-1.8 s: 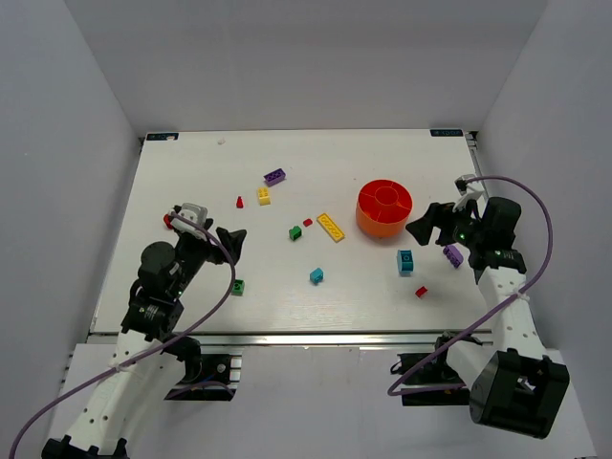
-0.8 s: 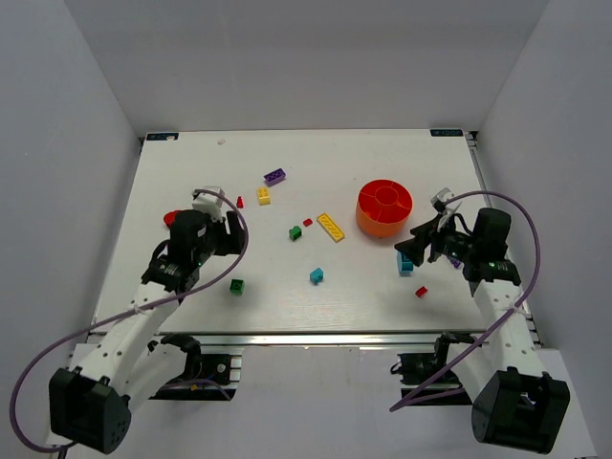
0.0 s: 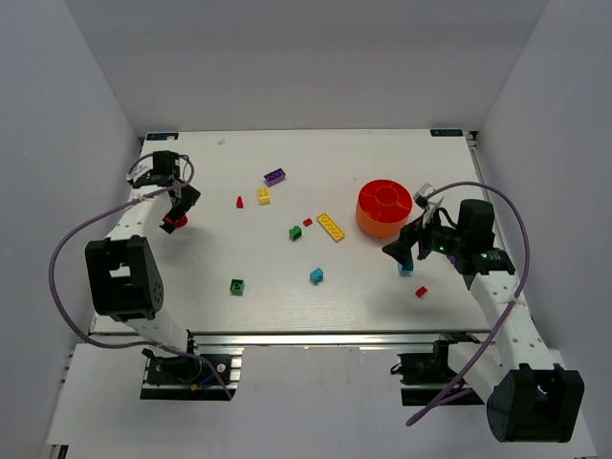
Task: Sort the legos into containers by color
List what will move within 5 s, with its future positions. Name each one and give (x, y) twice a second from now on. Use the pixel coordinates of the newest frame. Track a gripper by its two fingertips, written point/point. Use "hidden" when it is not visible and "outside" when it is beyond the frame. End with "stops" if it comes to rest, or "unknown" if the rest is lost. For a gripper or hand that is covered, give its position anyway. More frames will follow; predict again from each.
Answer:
large rounded red lego: (175, 220) (175, 220) (175, 220) (184, 219) (224, 209) (271, 223) (287, 234) (295, 234) (299, 232) (299, 229) (300, 226)
robot's left gripper: (173, 227)/(191, 205) (173, 228)/(182, 205) (169, 231)/(175, 214) (176, 226)/(182, 211) (217, 198)/(227, 188) (274, 222)/(282, 231) (288, 229)/(297, 245) (293, 225)/(304, 241) (297, 225)/(308, 241) (294, 222)/(306, 237) (295, 220)/(308, 236)
robot's right gripper: (383, 247)/(401, 230) (380, 249)/(397, 231) (380, 249)/(397, 232) (380, 249)/(397, 232) (382, 245)/(385, 240) (364, 218)/(370, 207) (322, 218)/(330, 207) (297, 224)/(312, 214) (293, 227)/(306, 219) (294, 230)/(301, 226) (296, 228)/(303, 224)

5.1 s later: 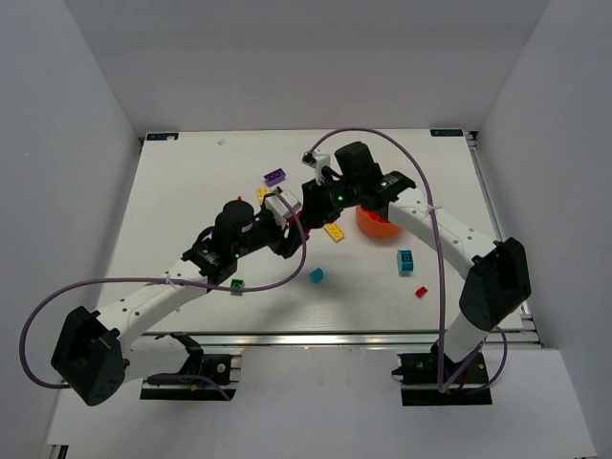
large rounded red lego: (300, 226) (339, 205) (379, 185) (390, 186) (387, 194) hidden hidden hidden hidden hidden hidden
robot's left gripper: (293, 218)/(309, 236) (272, 216)/(297, 235) (244, 226)/(274, 239) (241, 228)/(271, 240) (241, 228)/(271, 241) (253, 233)/(259, 236) (235, 201)/(253, 201) (234, 194)/(247, 192) (233, 198)/(246, 197) (233, 203)/(243, 203) (243, 201)/(248, 201)
robot's right gripper: (297, 225)/(304, 221) (334, 189)/(342, 185) (378, 182)/(388, 178) (385, 187)/(394, 183) (379, 192)/(397, 184) (388, 187)/(394, 183) (376, 227)/(383, 214) (378, 226)/(381, 218) stops

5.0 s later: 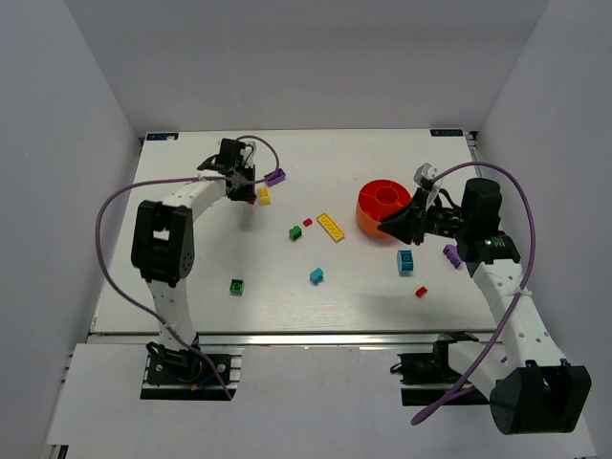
robot's left gripper: (249, 199)/(255, 199) (335, 183)/(339, 186) (381, 187)/(385, 189) (390, 180)/(394, 182) (384, 184)/(394, 189) (373, 171)/(380, 175) (269, 219)/(295, 228) (250, 235)/(278, 246) stops
robot's right gripper: (378, 224)/(380, 220) (405, 207)/(405, 207) (418, 200)/(418, 200) (416, 201)/(416, 201) (415, 201)/(415, 201) (410, 205)/(412, 203) (401, 251)/(410, 233) (418, 280)/(422, 263) (424, 298)/(418, 279) (423, 299)/(417, 284) (420, 292)/(419, 291)

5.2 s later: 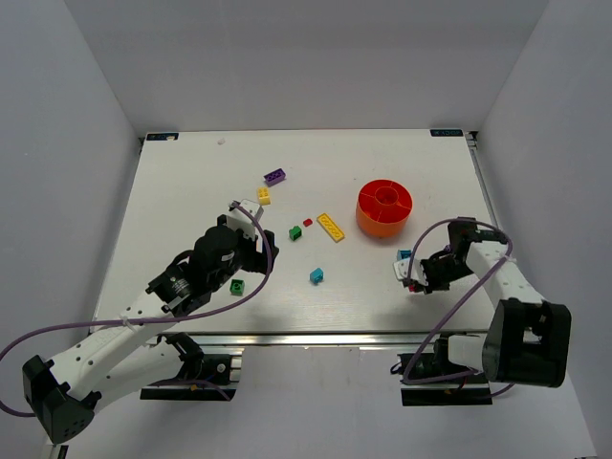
small red rectangular lego: (413, 287) (402, 210) (390, 196) hidden hidden hidden hidden hidden hidden hidden hidden
robot's left gripper: (250, 237)/(277, 248) (262, 242)/(287, 255) (266, 244)/(291, 258) (267, 244)/(291, 258) (268, 244)/(293, 258) (272, 245)/(296, 259) (298, 223)/(317, 232) (299, 220)/(315, 231) (304, 215)/(316, 223) stops
robot's right gripper: (413, 288)/(413, 285) (399, 203)/(401, 200) (388, 195)/(391, 192) (387, 190)/(390, 188) (386, 188)/(390, 185) (384, 191)/(391, 186) (388, 203)/(397, 193) (391, 222)/(397, 208) stops

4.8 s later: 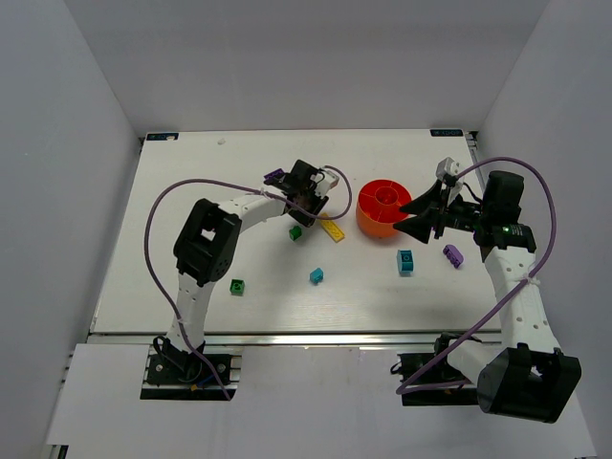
robot's left gripper: (305, 217)/(312, 223) (307, 219)/(310, 222) (332, 186)/(335, 189) (373, 176)/(376, 178) (389, 178)/(394, 181) (386, 183)/(395, 188) (335, 176)/(341, 179) (241, 235)/(268, 245) (224, 237)/(254, 245) (226, 237)/(254, 245) (230, 238)/(258, 247)
robot's right gripper: (393, 223)/(398, 208) (393, 223)/(398, 208) (402, 208)/(402, 208) (413, 201)/(413, 201) (414, 201)/(414, 201) (413, 201)/(414, 201) (408, 211)/(419, 202) (411, 237)/(427, 229) (402, 258)/(420, 250) (401, 254)/(419, 247) (396, 250)/(413, 243)

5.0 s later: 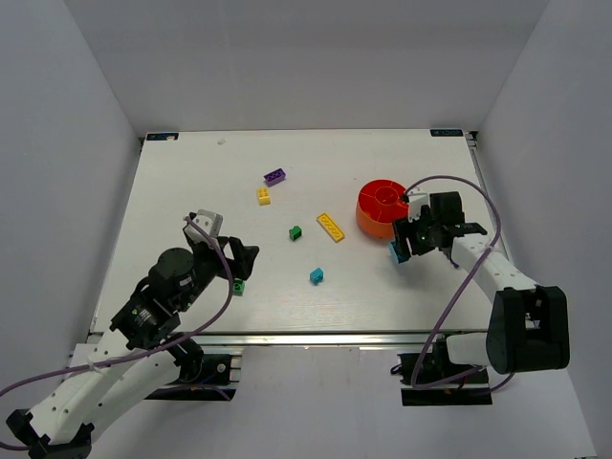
large teal lego: (398, 252) (368, 270) (345, 278) (345, 278) (344, 277) (345, 270) (340, 270) (334, 277) (324, 265) (322, 261) (323, 252)
robot's left gripper: (230, 238)/(258, 247) (299, 251)/(317, 260) (323, 240)/(338, 246) (276, 229)/(300, 241) (259, 248)/(284, 258) (277, 252)/(297, 259) (309, 253)/(324, 261) (313, 250)/(322, 274) (317, 255)/(324, 276) (319, 261)/(323, 271) (319, 257)/(324, 268)
robot's right gripper: (396, 250)/(413, 243) (378, 257)/(383, 249) (371, 263)/(377, 247) (350, 287)/(355, 262) (341, 284)/(349, 264) (345, 278)/(349, 269) (337, 275)/(336, 262) (334, 288)/(329, 276) (324, 277)/(321, 267) (322, 274)/(319, 263) (325, 278)/(321, 257)

